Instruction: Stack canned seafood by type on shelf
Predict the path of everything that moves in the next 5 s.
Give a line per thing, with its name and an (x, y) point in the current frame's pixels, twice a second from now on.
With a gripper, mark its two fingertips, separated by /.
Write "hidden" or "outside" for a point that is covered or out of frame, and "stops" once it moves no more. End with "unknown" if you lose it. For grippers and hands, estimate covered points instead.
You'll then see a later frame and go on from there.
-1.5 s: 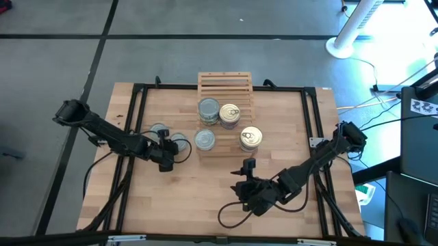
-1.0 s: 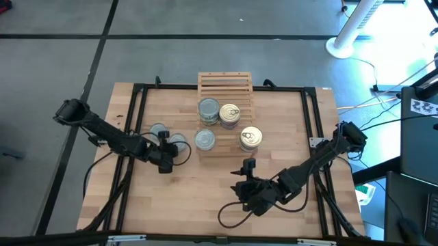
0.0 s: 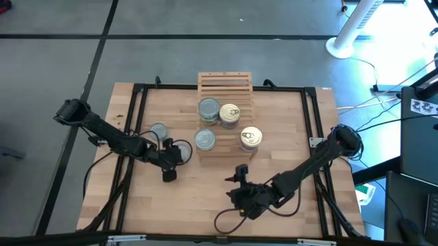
silver-lidded seafood can: (181, 152) (183, 158) (184, 164) (186, 169) (189, 171) (191, 172) (192, 172) (192, 173) (194, 176) (196, 181) (197, 185)
robot's left gripper: (183, 162)/(183, 162) (183, 170)/(183, 170) (184, 176)/(184, 176) (187, 178)/(187, 178) (190, 179)/(190, 179) (191, 179)/(191, 179) (191, 179)/(191, 179) (192, 178)/(192, 178) (193, 179)/(193, 179) (193, 179)/(193, 180) (191, 177)/(190, 181)
robot's right gripper: (227, 193)/(225, 179) (220, 192)/(219, 179) (208, 192)/(206, 180) (200, 188)/(197, 178) (198, 184)/(195, 175) (197, 182)/(194, 174) (196, 179)/(194, 170) (197, 182)/(194, 173) (197, 179)/(195, 172) (197, 179)/(195, 174) (200, 186)/(199, 181)

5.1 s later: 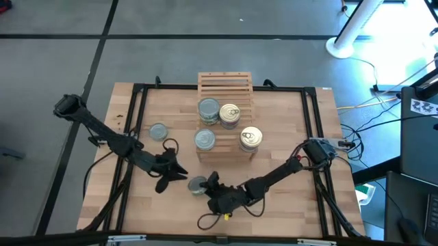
silver-lidded seafood can: (198, 186) (200, 169) (202, 152) (203, 141) (204, 140) stops
robot's left gripper: (188, 175)/(188, 179) (182, 167)/(181, 170) (186, 167)/(186, 167) (195, 160)/(195, 160) (200, 151)/(200, 151) (200, 149)/(200, 150) (200, 149)/(200, 149) (199, 154)/(199, 155) (207, 155)/(207, 155) (207, 149)/(207, 149) (206, 148)/(206, 148)
robot's right gripper: (202, 189)/(200, 184) (205, 179)/(205, 174) (208, 158)/(208, 153) (207, 148)/(207, 143) (208, 147)/(207, 142) (208, 147)/(207, 142) (206, 150)/(206, 143) (206, 150)/(205, 143) (206, 150)/(205, 143) (206, 150)/(205, 144) (207, 158)/(206, 151)

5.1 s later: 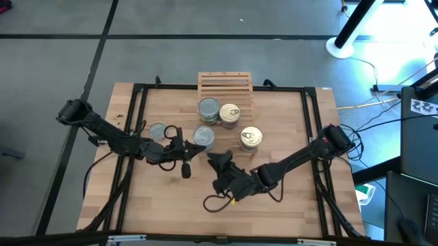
silver-lidded seafood can: (158, 132) (158, 132) (158, 132) (158, 132) (158, 132) (158, 132) (158, 132) (158, 132) (158, 132) (159, 134) (162, 141)
robot's left gripper: (206, 148)/(206, 148) (200, 150)/(200, 150) (188, 153)/(188, 154) (170, 150)/(170, 150) (156, 141)/(159, 145) (159, 139)/(162, 143) (162, 136)/(164, 140) (162, 136)/(164, 140) (162, 138)/(164, 140) (165, 141)/(165, 141) (172, 149)/(172, 149)
robot's right gripper: (208, 159)/(207, 153) (215, 170)/(215, 164) (223, 177)/(224, 170) (224, 188)/(223, 178) stops

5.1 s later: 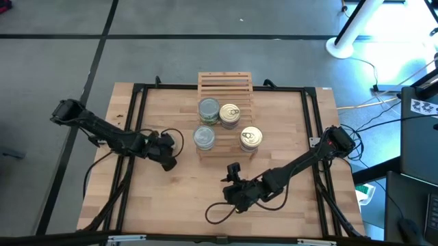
silver-lidded seafood can: (163, 143) (172, 156) (178, 167) (180, 171) (182, 173) (183, 172) (184, 172) (183, 171) (179, 168) stops
robot's left gripper: (172, 151)/(172, 151) (177, 165)/(177, 165) (179, 178)/(179, 178) (181, 180)/(181, 180) (183, 177)/(183, 177) (182, 183)/(182, 183) (180, 185)/(180, 185) (184, 174)/(183, 180) (176, 166)/(174, 172) stops
robot's right gripper: (223, 191)/(221, 181) (221, 193)/(219, 183) (219, 194)/(217, 184) (208, 194)/(209, 183) (196, 185)/(200, 175) stops

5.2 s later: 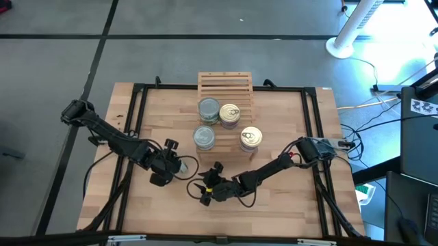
silver-lidded seafood can: (179, 167) (179, 167) (180, 166) (180, 165) (181, 165) (182, 164) (182, 164) (183, 164) (185, 161) (192, 152) (198, 143)
robot's left gripper: (177, 161)/(175, 167) (179, 156)/(177, 164) (179, 156)/(176, 166) (180, 155)/(176, 164) (182, 157)/(178, 166) (182, 160)/(177, 168) (180, 163)/(178, 168) (178, 166)/(177, 171) (185, 156)/(185, 161) (196, 137)/(198, 139) (199, 135)/(201, 136)
robot's right gripper: (194, 183)/(198, 174) (194, 183)/(198, 174) (194, 183)/(198, 174) (194, 183)/(198, 174) (194, 183)/(198, 174) (194, 183)/(198, 174) (195, 184)/(198, 174) (197, 191)/(200, 181) (201, 185)/(205, 175) (204, 179)/(208, 170) (203, 166)/(207, 159)

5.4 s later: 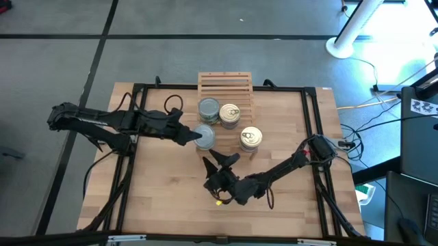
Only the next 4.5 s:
robot's left gripper: (199, 135)/(202, 136) (199, 136)/(202, 137) (199, 135)/(202, 137) (199, 135)/(202, 137) (197, 135)/(201, 138) (197, 130)/(201, 131) (197, 131)/(201, 133) (197, 131)/(201, 133) (195, 132)/(199, 133) (191, 134)/(195, 136)
robot's right gripper: (204, 157)/(210, 150) (203, 148)/(210, 140) (202, 147)/(209, 140) (202, 147)/(209, 140) (202, 147)/(209, 140) (200, 148)/(207, 141) (193, 148)/(200, 139) (192, 143)/(199, 135) (196, 140)/(203, 133) (196, 140)/(203, 133)

